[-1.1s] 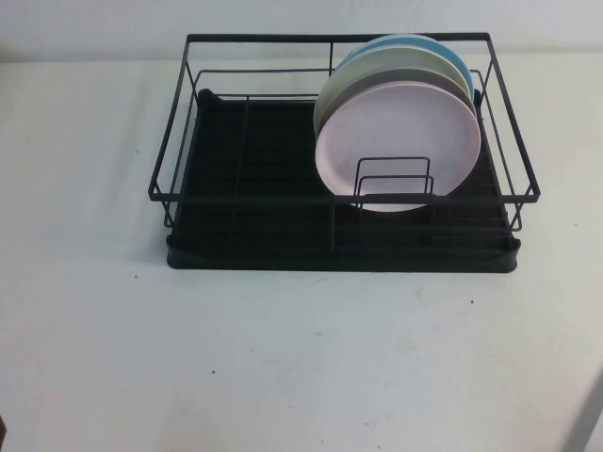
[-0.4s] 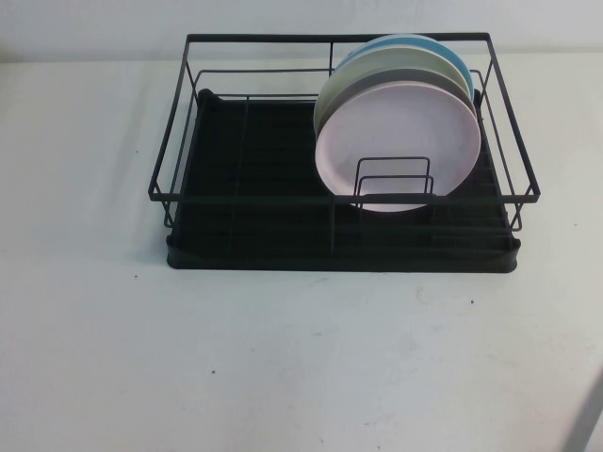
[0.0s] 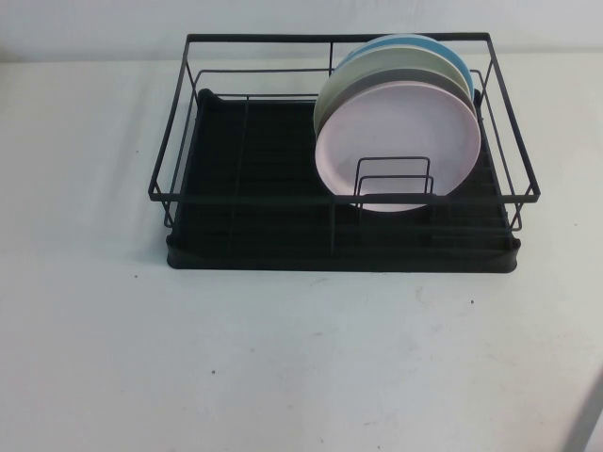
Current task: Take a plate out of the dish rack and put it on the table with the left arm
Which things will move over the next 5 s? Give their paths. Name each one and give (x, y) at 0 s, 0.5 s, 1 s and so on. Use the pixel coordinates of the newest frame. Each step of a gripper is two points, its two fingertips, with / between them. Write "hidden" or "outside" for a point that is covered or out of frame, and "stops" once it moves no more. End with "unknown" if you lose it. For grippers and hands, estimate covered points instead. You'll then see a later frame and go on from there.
pink plate: (398, 147) (398, 147) (398, 147) (398, 147) (398, 147) (397, 144) (397, 136) (394, 67) (371, 168) (345, 305) (337, 340)
robot's left gripper: outside (69, 313)/(69, 313) (221, 118)/(221, 118) (324, 72)/(326, 77) (374, 62)/(389, 90) (376, 86)/(390, 112) (379, 103)/(383, 110) outside (321, 88)/(328, 91) (306, 301)/(312, 302) (279, 320)/(297, 319)

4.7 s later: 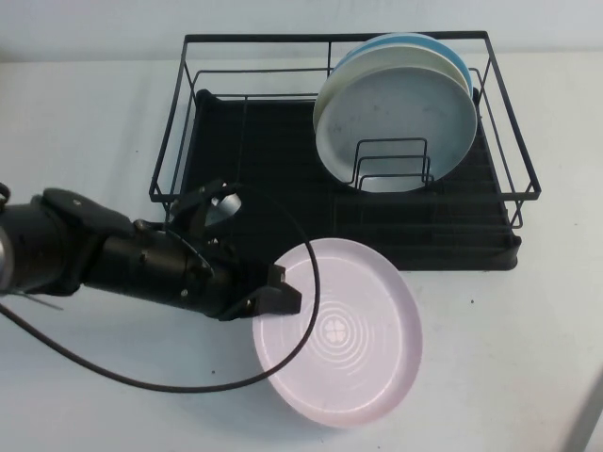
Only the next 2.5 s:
pink plate: (337, 332) (337, 345) stops
robot's left gripper: (292, 304)/(297, 304) (262, 306)/(293, 308) (211, 220)/(213, 220) (149, 300)/(149, 300) (27, 343)/(28, 343) (1, 411)/(1, 411)

